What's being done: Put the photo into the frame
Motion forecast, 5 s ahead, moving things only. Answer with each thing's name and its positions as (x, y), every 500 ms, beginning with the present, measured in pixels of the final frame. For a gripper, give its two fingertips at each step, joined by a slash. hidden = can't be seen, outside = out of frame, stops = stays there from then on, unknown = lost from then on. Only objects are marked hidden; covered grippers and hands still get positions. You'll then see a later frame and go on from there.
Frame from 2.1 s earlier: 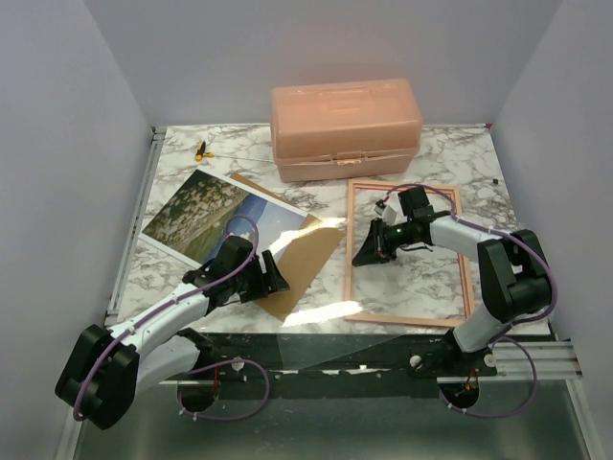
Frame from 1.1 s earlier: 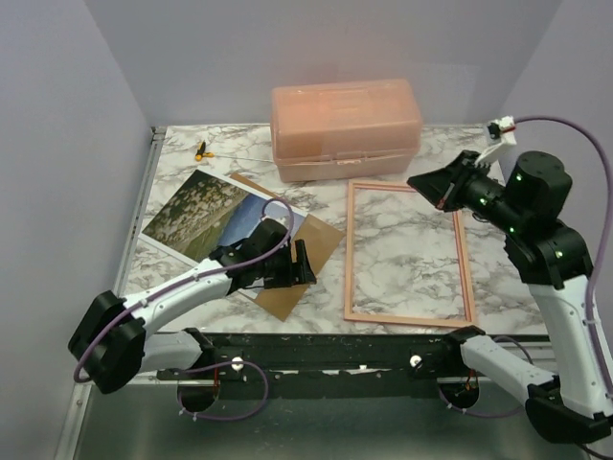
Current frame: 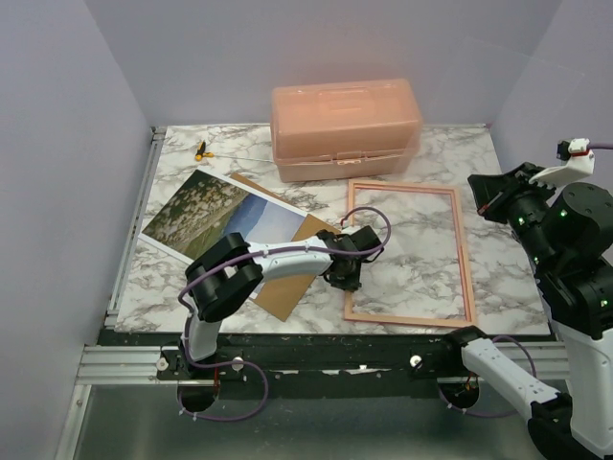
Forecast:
wooden picture frame: (406, 251) (401, 258) (378, 260) (357, 263) (356, 264) (356, 264) (356, 264) (355, 262) (349, 259) (345, 258) (343, 258)
clear glass pane: (493, 130) (475, 139) (449, 152) (410, 174) (379, 193) (360, 206) (353, 211) (353, 215) (350, 223) stops
robot's left gripper: (346, 287)/(351, 288) (339, 280)/(341, 281) (311, 289)/(314, 289) (294, 300)/(296, 300) (282, 295)/(305, 294) (274, 291)/(293, 288) (284, 281)/(299, 279) (293, 279)/(298, 279) (287, 275)/(291, 273) (281, 276)/(286, 275) (273, 274)/(293, 272)
robot's right gripper: (475, 175)/(475, 175) (469, 179)/(469, 179) (453, 185)/(453, 185) (426, 197)/(426, 197) (405, 206)/(405, 206) (385, 213)/(385, 213) (381, 213)/(381, 213) (382, 216)/(382, 216) (381, 222)/(381, 222) stops

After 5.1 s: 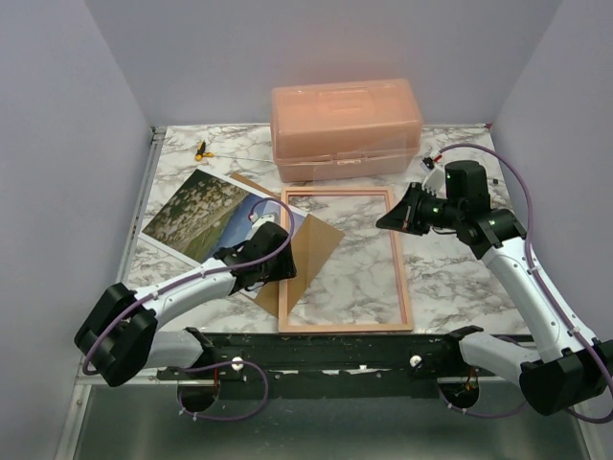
clear glass pane: (347, 226) (340, 225) (338, 229) (338, 234) (337, 236) (335, 238) (335, 238) (334, 239) (333, 236) stops
robot's left gripper: (275, 272)/(294, 269) (267, 276)/(281, 273) stops
robot's right gripper: (379, 222)/(379, 222) (370, 215)/(370, 215) (367, 217)/(367, 217) (365, 221)/(366, 222) (364, 221)/(364, 221) (360, 223)/(360, 223) (359, 224)/(359, 224) (358, 224)/(358, 224) (356, 215)/(356, 215) stops

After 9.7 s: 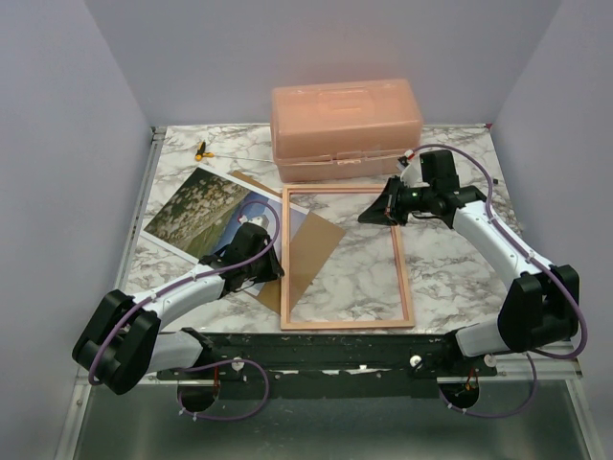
clear glass pane: (336, 237) (336, 237) (336, 237) (337, 238) (338, 240) (339, 243) (341, 246) (343, 249) (344, 252) stops
robot's right gripper: (360, 219)/(360, 219) (358, 218)/(359, 218) (357, 217)/(357, 217) (358, 217)/(358, 217) (360, 216)/(360, 216) (362, 220)/(362, 220) (366, 225)/(366, 225) (365, 229)/(367, 231) (359, 232)/(374, 241) (360, 238)/(382, 249) (366, 245)/(391, 254)

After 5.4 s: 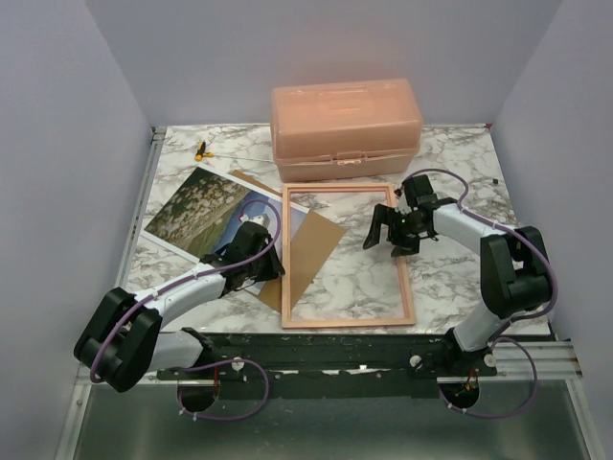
wooden picture frame: (345, 254) (346, 254) (347, 254) (347, 254) (348, 254) (357, 254) (381, 261) (386, 261) (391, 262) stops
clear glass pane: (345, 254) (346, 254) (347, 254) (347, 254) (348, 254) (357, 254) (381, 261) (386, 261) (391, 262) stops
robot's left gripper: (277, 271)/(282, 270) (277, 270)/(283, 269) (278, 270)/(283, 269) (270, 274)/(285, 272) (278, 271)/(293, 269) (296, 275)/(301, 275) (319, 274)/(324, 273) (332, 274)/(337, 273) (325, 274)/(346, 269) (290, 264)/(308, 256) (250, 267)/(267, 255)
robot's right gripper: (367, 246)/(393, 253) (370, 245)/(398, 252) (378, 246)/(408, 252) (382, 242)/(413, 249) (382, 235)/(412, 243) (384, 233)/(415, 241) (383, 234)/(413, 241) (383, 234)/(413, 242) (381, 236)/(411, 243) (368, 235)/(396, 243) (326, 240)/(353, 243)

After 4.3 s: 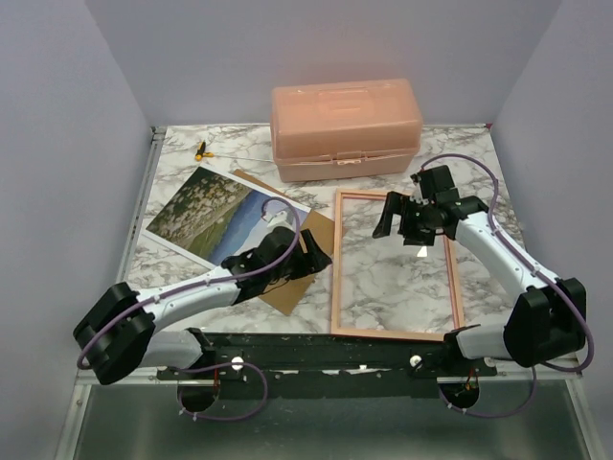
robot's left gripper: (310, 265)/(329, 259) (261, 266)/(277, 255) (243, 273)/(261, 262) stops
robot's right gripper: (375, 234)/(404, 242) (344, 243)/(372, 248) (305, 227)/(331, 233) (299, 212)/(322, 221) (294, 205)/(311, 213) (291, 203)/(305, 212) (294, 200)/(311, 209) (292, 197)/(306, 208) (285, 197)/(295, 208) (286, 197)/(298, 208) (287, 190)/(302, 202)

